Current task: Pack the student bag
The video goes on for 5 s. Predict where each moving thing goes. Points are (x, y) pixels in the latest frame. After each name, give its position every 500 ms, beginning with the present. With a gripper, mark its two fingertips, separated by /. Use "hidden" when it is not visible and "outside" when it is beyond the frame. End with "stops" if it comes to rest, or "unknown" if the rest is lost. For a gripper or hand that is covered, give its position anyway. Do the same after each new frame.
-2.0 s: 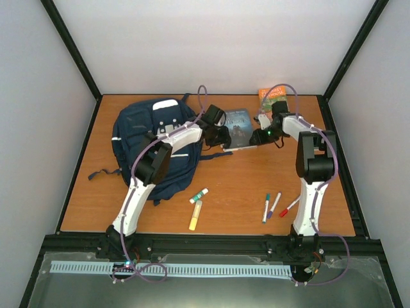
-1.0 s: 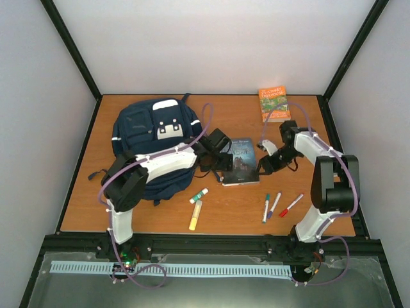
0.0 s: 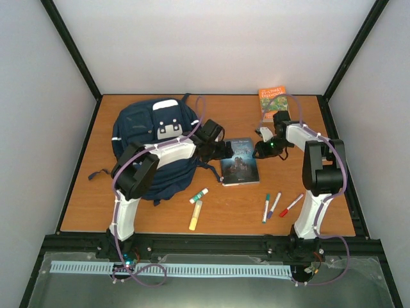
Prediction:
dark blue Wuthering Heights book: (240, 162) (240, 162) (238, 160) (240, 161) (243, 163) (243, 159) (239, 157) (225, 144) (222, 141) (224, 138) (228, 136)
robot's left gripper: (215, 157)/(232, 154) (217, 158)/(233, 153) (223, 155)/(235, 149) (224, 158)/(233, 151) (230, 165)/(237, 158) (234, 154)/(237, 151) (231, 156)/(234, 154) (213, 137)/(216, 137) (208, 136)/(210, 136) (209, 132)/(211, 131) (213, 129)/(214, 129)
robot's right gripper: (253, 157)/(259, 156) (254, 158)/(257, 158) (254, 159)/(257, 158) (254, 159)/(258, 158) (253, 158)/(258, 158) (252, 157)/(257, 157) (253, 159)/(261, 158) (252, 143)/(260, 139) (244, 149)/(243, 146) (242, 154)/(239, 153) (242, 155)/(241, 154)

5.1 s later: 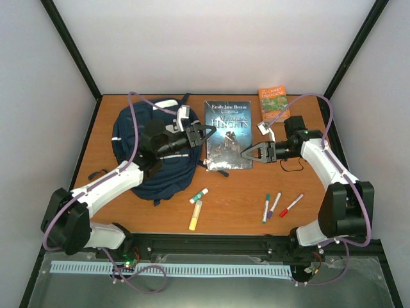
dark blue Wuthering Heights book: (229, 135) (231, 135) (242, 139) (254, 142) (263, 147) (258, 154) (259, 144) (253, 142) (245, 144) stops
robot's left gripper: (213, 129)/(215, 128) (206, 132)/(216, 130) (176, 135)/(194, 135) (159, 153)/(175, 160) (161, 158)/(175, 167) (157, 161)/(171, 170) (155, 160)/(169, 168) (168, 166)/(176, 174) (174, 174)/(180, 182) (175, 172)/(179, 176) (184, 157)/(184, 157)
robot's right gripper: (242, 154)/(241, 154) (245, 153)/(245, 153) (256, 156)/(259, 155) (268, 152)/(271, 150) (275, 160)/(278, 157) (266, 166)/(273, 161) (268, 161)/(271, 159) (262, 160)/(264, 158) (259, 161)/(262, 159) (259, 162)/(261, 160) (257, 159)/(259, 158)

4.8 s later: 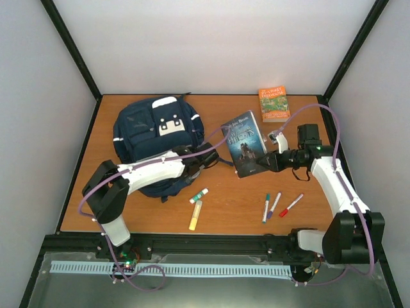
dark blue Wuthering Heights book: (246, 144) (241, 150) (223, 165) (202, 168) (190, 163) (181, 158) (173, 154) (171, 154) (168, 155) (167, 156) hidden
robot's left gripper: (182, 165)/(182, 166) (186, 142)/(187, 143) (182, 134)/(183, 134) (179, 130)/(179, 131) (177, 130)/(178, 131) (176, 131)/(177, 132) (174, 130)/(174, 131) (172, 131)/(172, 131) stops
robot's right gripper: (258, 161)/(260, 160) (252, 159)/(254, 160) (237, 175)/(239, 176) (217, 175)/(218, 177) (202, 169)/(204, 170) (189, 162)/(191, 163) (180, 159)/(183, 161) (190, 163)/(198, 160) (190, 181)/(192, 175) (183, 182)/(182, 174) (177, 175)/(176, 168)

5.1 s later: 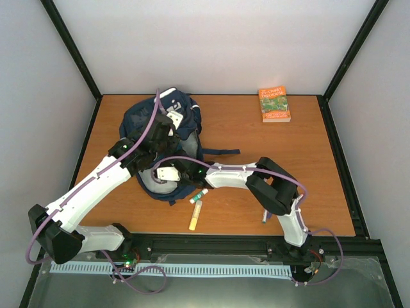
navy backpack: (163, 143) (163, 143) (163, 143) (181, 157) (186, 151) (182, 140) (176, 137) (170, 134) stops
green and white glue stick: (199, 196) (199, 196) (199, 196) hidden hidden hidden hidden (181, 185) stops
robot's left gripper: (171, 132)/(171, 132) (171, 132)/(171, 132) (172, 132)/(172, 133) (184, 132)/(185, 133) (182, 116)/(183, 116) (172, 100)/(173, 101) (175, 103)/(176, 103) (184, 135)/(191, 137) (184, 138)/(202, 142) (193, 150)/(212, 153) (196, 152)/(215, 155)
robot's right gripper: (175, 171)/(175, 166) (169, 160)/(169, 155) (179, 171)/(179, 160) (204, 179)/(207, 167) (206, 162)/(211, 151) (217, 156)/(223, 145) (226, 159)/(233, 149) (240, 152)/(248, 142) (278, 124)/(290, 122) (284, 109)/(295, 108) (281, 112)/(287, 113)

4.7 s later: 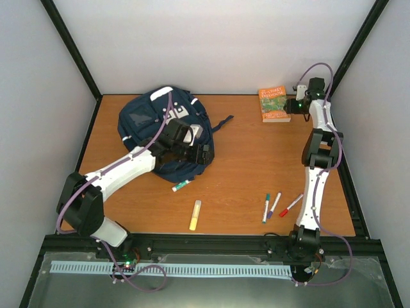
orange Treehouse book: (274, 104) (271, 106) (263, 113) (253, 126) (244, 149) (243, 167) stops
robot's left gripper: (195, 153)/(214, 156) (196, 154)/(215, 156) (194, 156)/(213, 158) (192, 158)/(211, 159) (198, 164)/(218, 166) (208, 171)/(229, 176) (181, 146)/(206, 147) (200, 156)/(224, 159) (220, 173)/(239, 170) (224, 175)/(241, 170) (230, 170)/(244, 164)
robot's right gripper: (283, 109)/(293, 109) (281, 113)/(284, 113) (277, 117)/(278, 117) (268, 136)/(269, 136) (260, 158)/(260, 158) (260, 173)/(266, 172) (267, 148)/(278, 142) (256, 162)/(262, 159) (256, 167)/(261, 166) stops

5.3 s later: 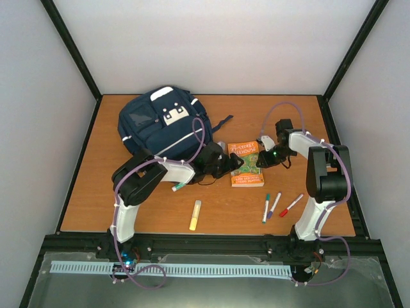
orange Treehouse book: (245, 164) (246, 164) (245, 165) (239, 153) (232, 140) (227, 128) (228, 124) (232, 123) (233, 125) (233, 126) (229, 126)
robot's left gripper: (232, 170)/(245, 163) (240, 172)/(251, 166) (239, 173)/(245, 169) (238, 169)/(242, 168) (218, 150)/(222, 151) (213, 140)/(216, 142) (217, 135)/(219, 136) (220, 136)/(222, 138) (220, 137)/(222, 138) (219, 136)/(221, 137) (214, 136)/(217, 137)
robot's right gripper: (257, 167)/(260, 166) (256, 166)/(260, 165) (255, 166)/(261, 165) (262, 164)/(272, 162) (269, 142)/(289, 134) (255, 141)/(260, 134) (247, 140)/(246, 130) (237, 135)/(237, 127) (241, 137)/(237, 127) (240, 133)/(239, 129) (239, 130)/(239, 128)

